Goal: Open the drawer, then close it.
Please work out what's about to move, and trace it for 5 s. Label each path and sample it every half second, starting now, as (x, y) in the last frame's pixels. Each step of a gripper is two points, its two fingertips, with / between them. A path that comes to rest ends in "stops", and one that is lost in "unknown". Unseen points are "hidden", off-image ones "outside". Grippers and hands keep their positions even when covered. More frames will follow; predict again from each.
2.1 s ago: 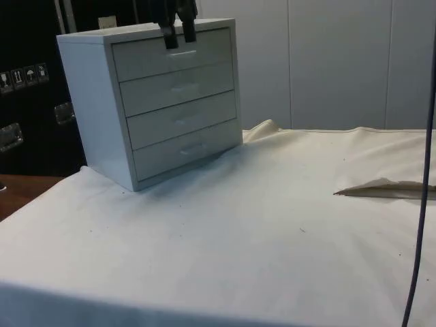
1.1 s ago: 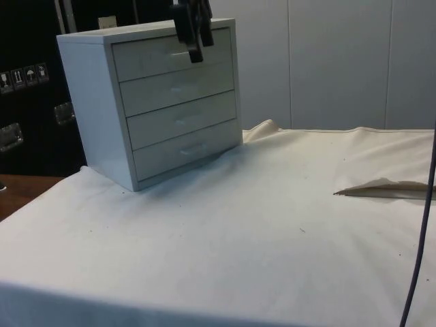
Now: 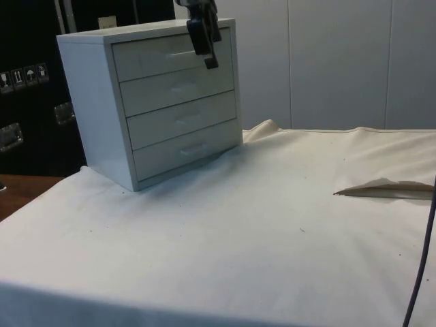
black two-finger gripper: (212, 67)/(216, 40) (210, 67)/(212, 36) (209, 67)/(209, 34) (207, 70)/(205, 35) (210, 66)/(207, 33) (213, 63)/(209, 32) (215, 64)/(210, 32) (217, 65)/(211, 31) (214, 65)/(206, 31) (207, 63)/(200, 28) (204, 65)/(198, 29)

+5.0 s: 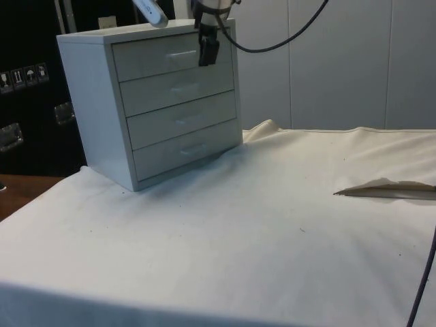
black two-finger gripper: (204, 65)/(198, 29) (196, 71)/(192, 34) (192, 73)/(186, 36) (189, 75)/(181, 39) (189, 78)/(179, 41) (191, 76)/(179, 41) (192, 76)/(180, 45) (189, 77)/(182, 50) (187, 72)/(183, 53) (185, 63)/(184, 51) (191, 61)/(190, 49)

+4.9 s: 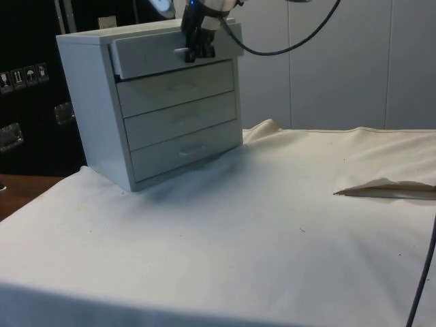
white metal drawer: (176, 50) (181, 50) (186, 52) (191, 55) (194, 60) (195, 64) (195, 66) (193, 65) (192, 72) (191, 78) (191, 78)
black two-finger gripper: (189, 61)/(188, 48) (197, 62)/(196, 50) (207, 64)/(206, 52) (221, 66)/(219, 54) (229, 71)/(227, 60) (234, 76)/(232, 65) (239, 80)/(236, 67) (244, 89)/(232, 59) (256, 105)/(238, 67) (263, 117)/(244, 79) (257, 111)/(248, 93)

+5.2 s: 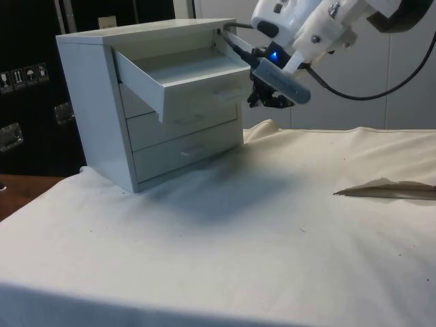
white metal drawer: (191, 78) (191, 78) (191, 75) (190, 66) (187, 59) (184, 56) (181, 55) (178, 55) stops
black two-finger gripper: (252, 106)/(249, 100) (244, 90)/(242, 87) (236, 80)/(233, 76) (227, 61)/(225, 57) (221, 51)/(218, 48) (215, 49)/(212, 45) (208, 47)/(205, 44) (203, 46)/(200, 43) (200, 45)/(197, 41) (198, 44)/(195, 41) (197, 44)/(193, 41)

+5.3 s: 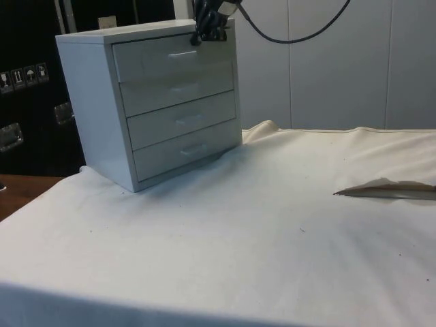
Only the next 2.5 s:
black two-finger gripper: (196, 44)/(192, 42) (194, 46)/(191, 43) (193, 47)/(190, 44) (196, 49)/(193, 46) (203, 50)/(199, 47) (208, 52)/(204, 49)

